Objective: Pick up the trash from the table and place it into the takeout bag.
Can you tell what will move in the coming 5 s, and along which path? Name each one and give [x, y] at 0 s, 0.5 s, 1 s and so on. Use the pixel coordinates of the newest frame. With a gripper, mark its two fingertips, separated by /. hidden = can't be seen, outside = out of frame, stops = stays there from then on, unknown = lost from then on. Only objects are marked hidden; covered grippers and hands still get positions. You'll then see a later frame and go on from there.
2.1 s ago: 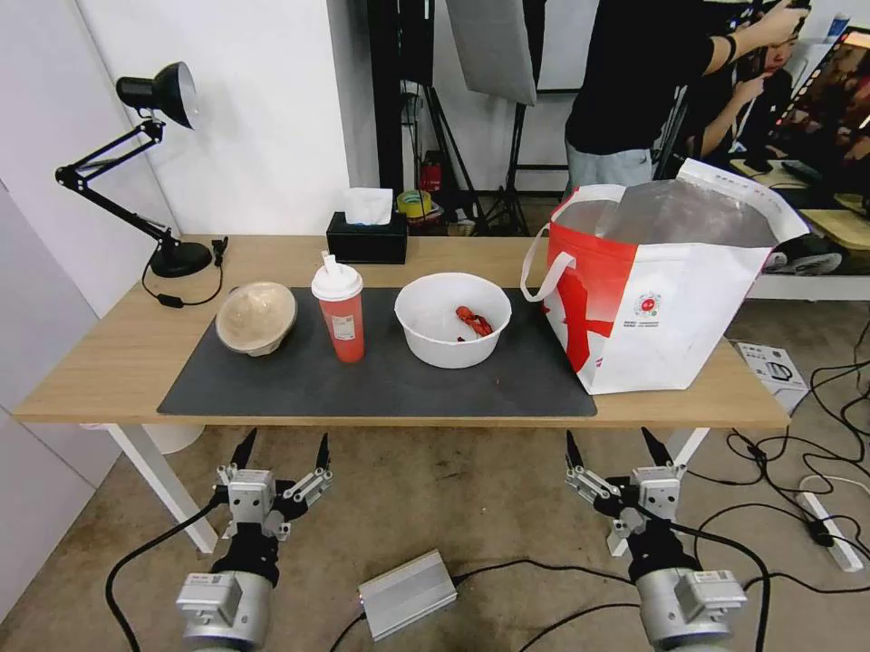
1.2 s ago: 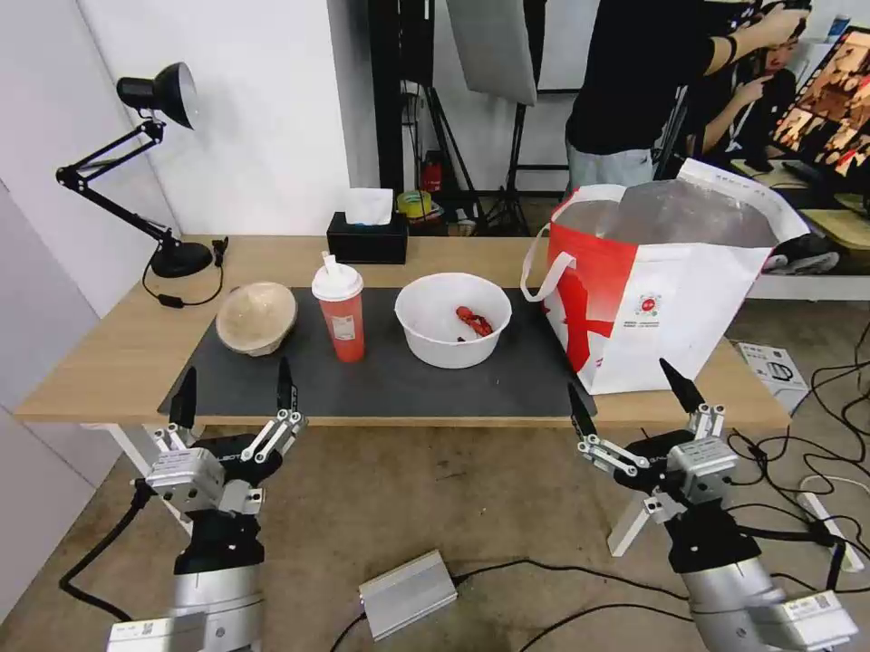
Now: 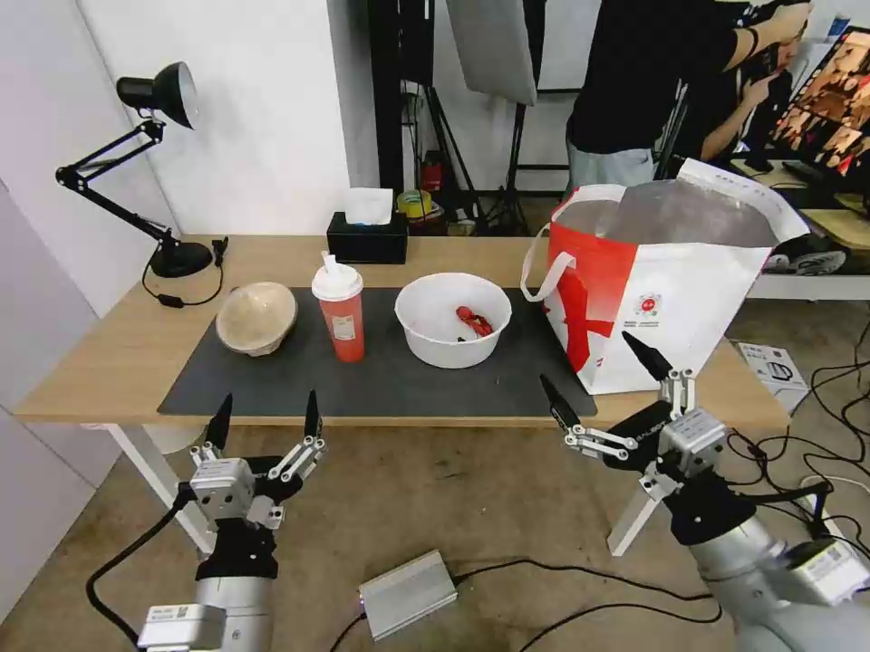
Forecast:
robot's left gripper: [229, 403]/[315, 397] [231, 409]/[316, 402] [230, 412]/[313, 405] [225, 412]/[309, 404] [217, 413]/[302, 403] [215, 413]/[300, 404] stops
robot's right gripper: [621, 333]/[543, 377] [583, 309]/[523, 370] [555, 285]/[509, 357] [515, 290]/[487, 364] [491, 294]/[476, 366] [467, 297]/[457, 364] [448, 299]/[448, 361] [437, 304]/[438, 362] [431, 308]/[435, 363] [437, 309]/[440, 360] [442, 310]/[445, 359]

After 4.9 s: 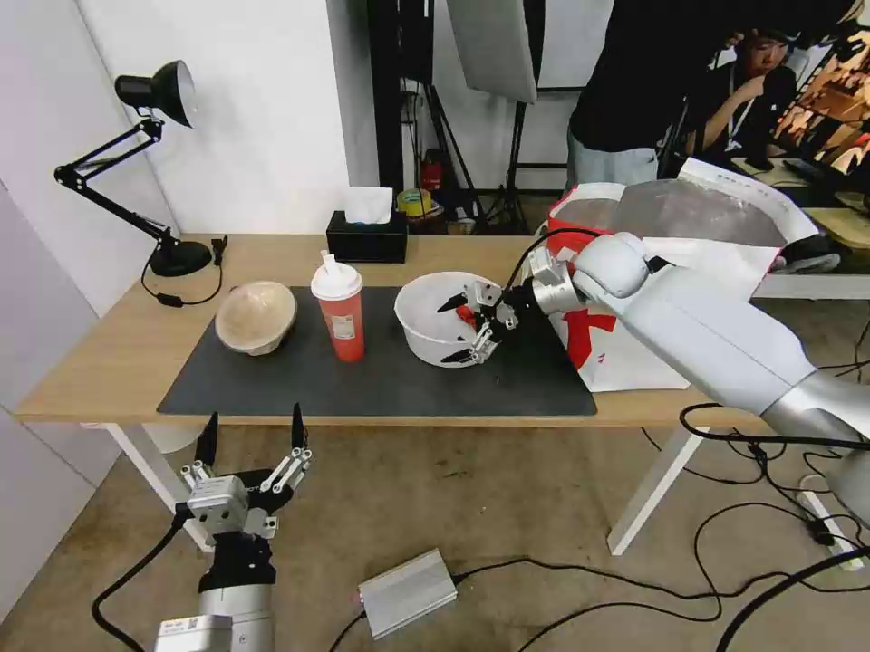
white plastic bowl with food scraps: [453, 319] [453, 319] [453, 318] [456, 310] [458, 302] [457, 302] [456, 300] [456, 299] [453, 286] [449, 256] [444, 225]
robot's left gripper: [214, 420]/[298, 408] [215, 422]/[299, 410] [217, 423]/[302, 412] [217, 423]/[301, 412] [218, 423]/[302, 412] [225, 423]/[308, 412] [230, 425]/[313, 414] [231, 426]/[314, 416] [230, 425]/[314, 414] [237, 426]/[320, 416] [244, 429]/[326, 419]
robot's right gripper: [442, 310]/[445, 360] [438, 318]/[443, 365] [441, 323]/[446, 370] [442, 326]/[447, 372] [447, 335]/[451, 370] [448, 349]/[449, 359] [442, 348]/[442, 348] [445, 344]/[445, 344] [446, 319]/[446, 320] [447, 297]/[447, 297] [437, 267]/[437, 267]

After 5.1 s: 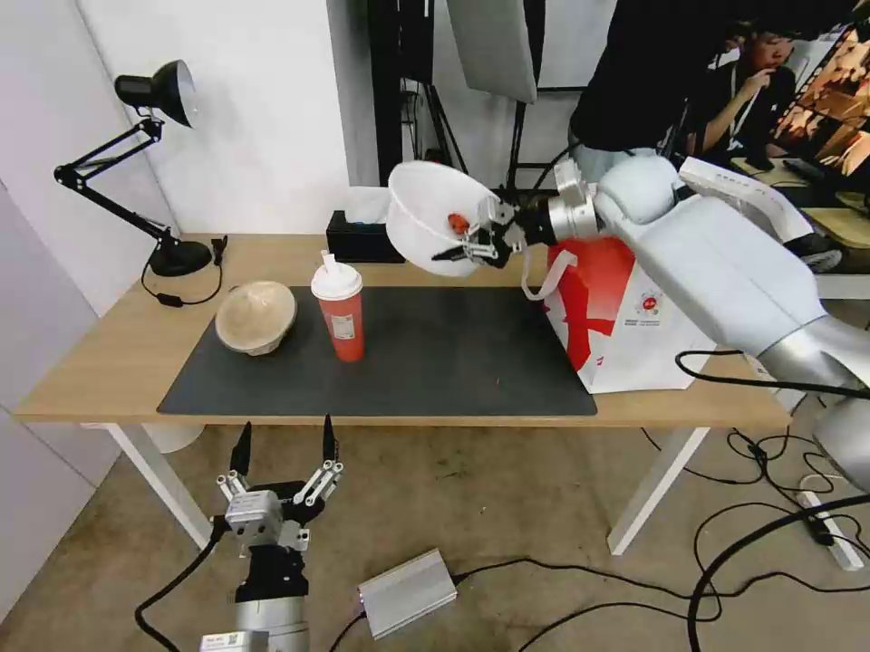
white plastic bowl with food scraps: [443, 219] [466, 194] [488, 169] [520, 147] [580, 143] [610, 155] [618, 172] [618, 189] [615, 208] [606, 234] hidden
robot's right gripper: [435, 253]/[435, 254] [437, 216]/[437, 216] [464, 201]/[464, 202] [523, 182]/[523, 182] [569, 179]/[569, 179] [598, 188]/[598, 188] [605, 217]/[605, 217] [605, 233]/[604, 233] [602, 231]/[601, 233] [605, 211]/[595, 238] [613, 190]/[596, 237]

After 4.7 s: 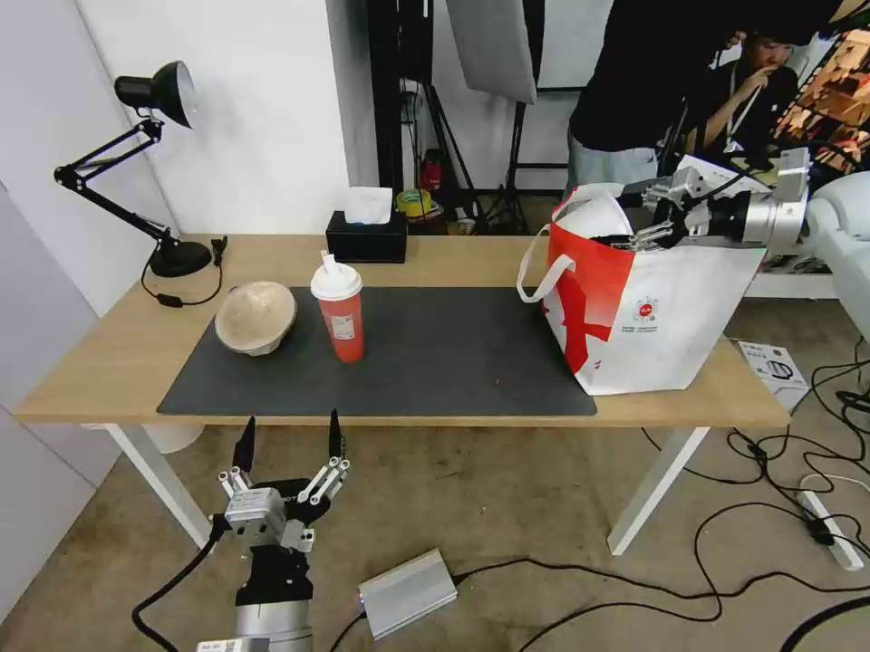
robot's right gripper: [608, 201]/[595, 240] [615, 188]/[599, 236] [615, 191]/[599, 239] [609, 163]/[578, 210] [620, 153]/[562, 188] [631, 226]/[563, 239] [641, 288]/[571, 294] [630, 342]/[559, 349] [621, 390]/[551, 395] [617, 422]/[548, 426] [618, 432]/[548, 435]

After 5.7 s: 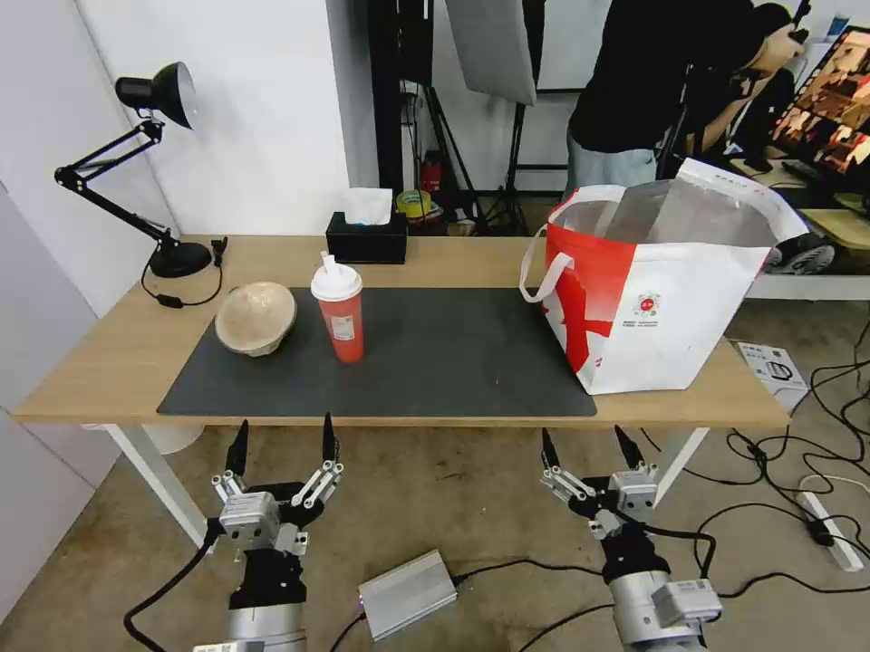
robot's right gripper: [617, 428]/[546, 431] [590, 403]/[521, 415] [553, 361]/[488, 390] [507, 357]/[451, 400] [462, 342]/[408, 384] [443, 329]/[390, 366] [436, 320]/[383, 349] [426, 317]/[375, 343] [414, 314]/[365, 339] [404, 310]/[356, 333] [389, 309]/[342, 330]

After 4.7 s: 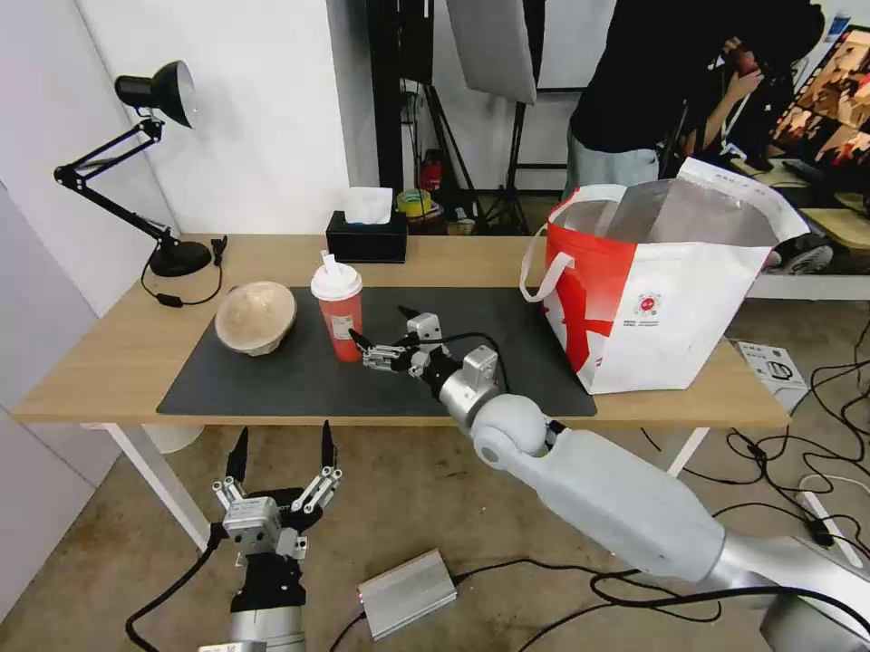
robot's left gripper: [244, 435]/[328, 426] [243, 435]/[327, 426] [246, 435]/[330, 425] [246, 436]/[329, 426] [245, 436]/[328, 426] [247, 437]/[330, 428] [245, 439]/[329, 429] [247, 442]/[333, 433] [256, 449]/[341, 441] [255, 449]/[341, 441] [238, 444]/[327, 433]
robot's right gripper: [399, 308]/[351, 332] [387, 307]/[340, 328] [388, 304]/[342, 325] [383, 305]/[337, 324] [378, 305]/[333, 324] [369, 304]/[324, 323] [357, 306]/[313, 325] [359, 302]/[315, 322] [355, 299]/[317, 316] [340, 303]/[325, 310] [339, 297]/[337, 298]

